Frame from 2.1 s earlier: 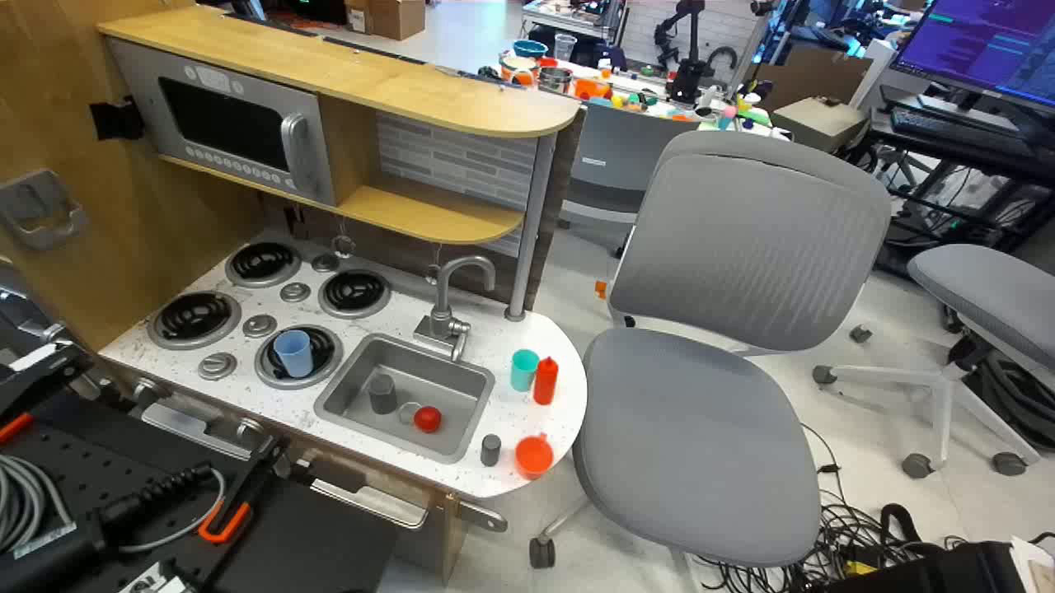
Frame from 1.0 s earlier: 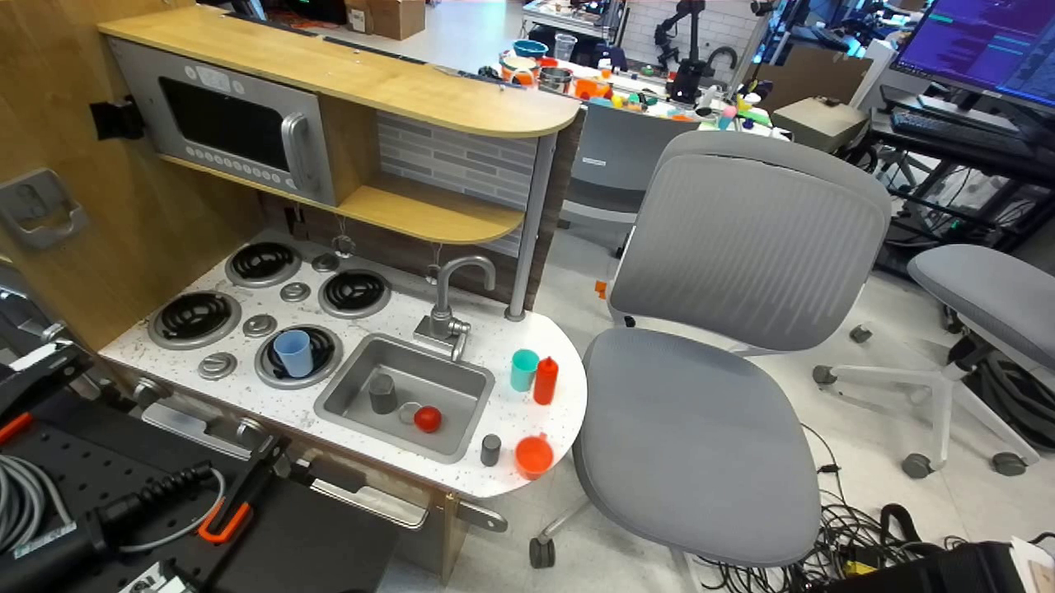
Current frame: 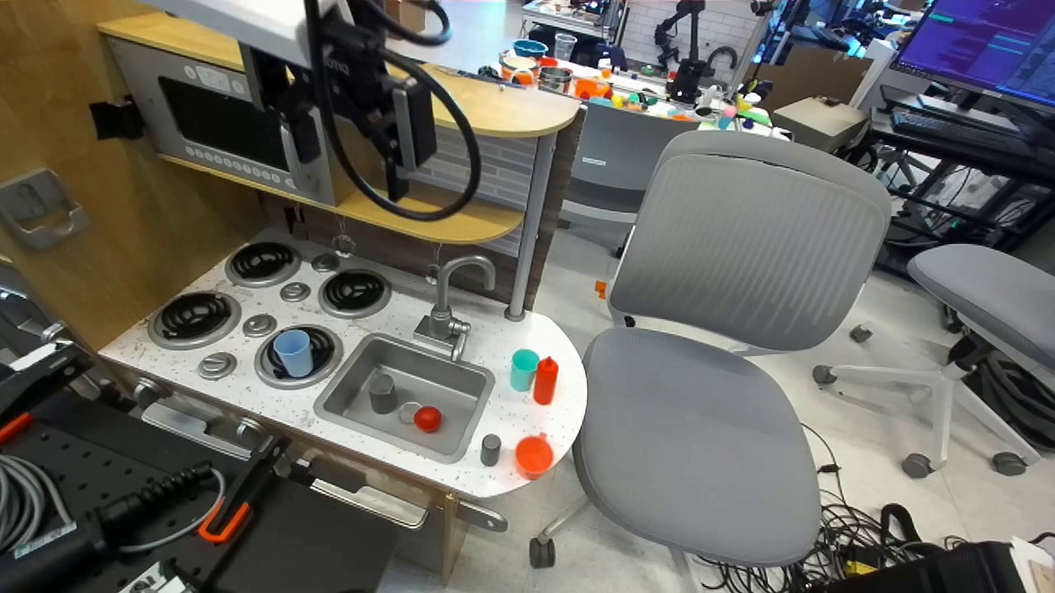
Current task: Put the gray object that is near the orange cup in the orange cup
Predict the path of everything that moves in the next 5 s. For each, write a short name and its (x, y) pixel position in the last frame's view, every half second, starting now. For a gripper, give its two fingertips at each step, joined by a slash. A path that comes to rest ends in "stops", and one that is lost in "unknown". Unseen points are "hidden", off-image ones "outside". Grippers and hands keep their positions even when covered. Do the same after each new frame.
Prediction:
gripper: (399, 195)/(317, 162) (447, 276)/(378, 246) (484, 332)/(420, 307) (502, 387)/(438, 370) (523, 428)/(460, 415) (532, 452)/(471, 444) (518, 439)/(459, 436) (518, 442)/(460, 442) (517, 445)/(459, 445) (517, 444)/(461, 444) (501, 448)/(475, 448)

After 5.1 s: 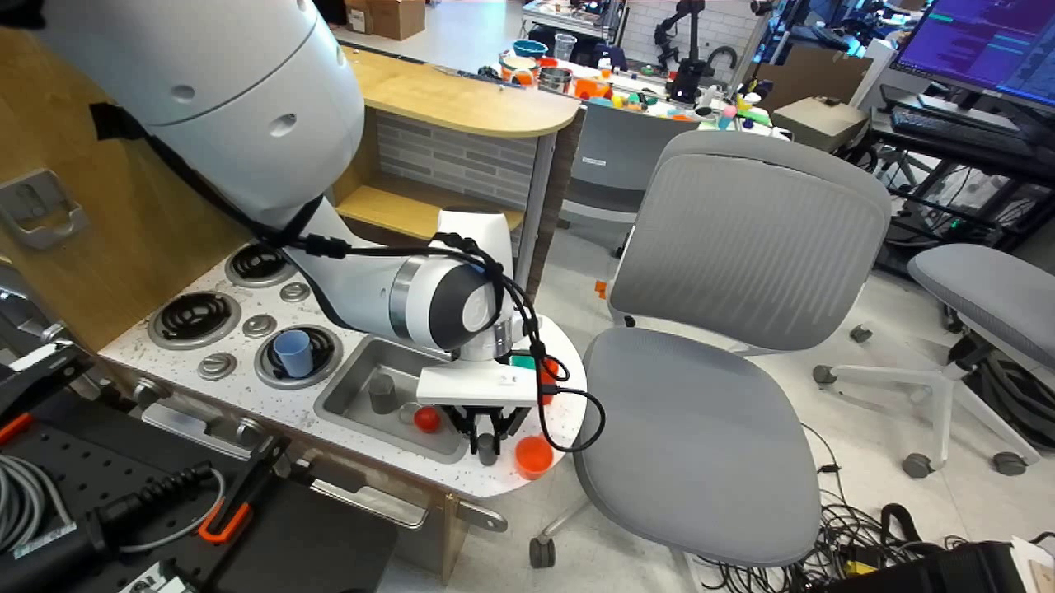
small dark gray cylinder: (486, 450) (497, 426) (508, 402) (522, 418) (534, 440) (550, 458) (533, 433) (530, 422) (537, 435) (530, 441) (527, 445)
gripper: (499, 449)/(478, 448) (506, 413)/(486, 411) (516, 400)/(496, 393) (536, 423)/(518, 413) (541, 445)/(525, 434) (557, 464)/(542, 451) (536, 430)/(521, 419) (536, 428)/(522, 416) (545, 439)/(530, 427) (538, 446)/(522, 434) (552, 442)/(514, 415)

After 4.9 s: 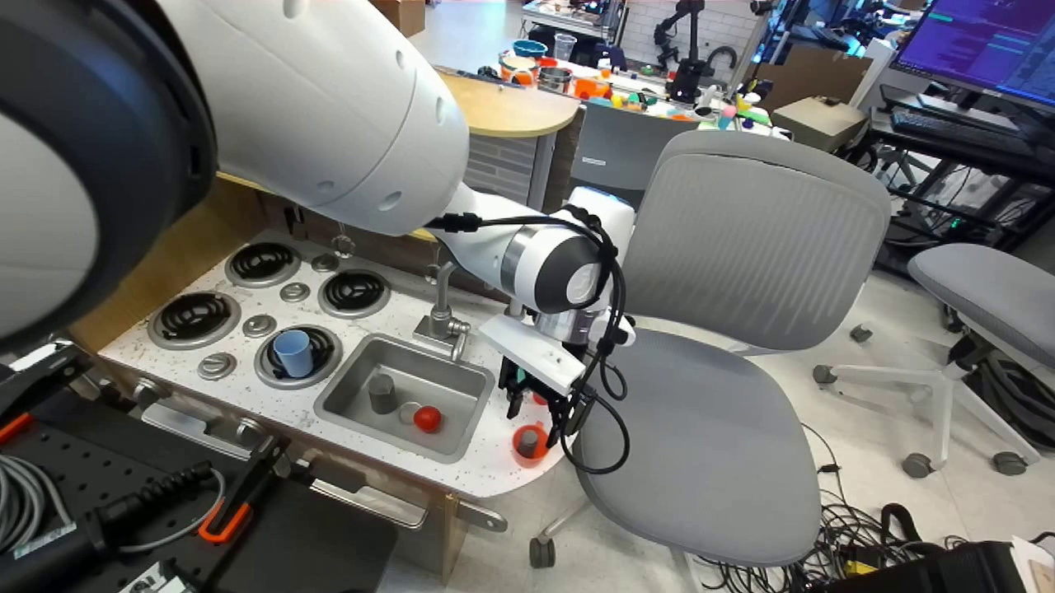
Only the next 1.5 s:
gripper: (550, 444)/(516, 419) (555, 418)/(507, 391) (566, 371)/(514, 351) (518, 374)/(461, 349)

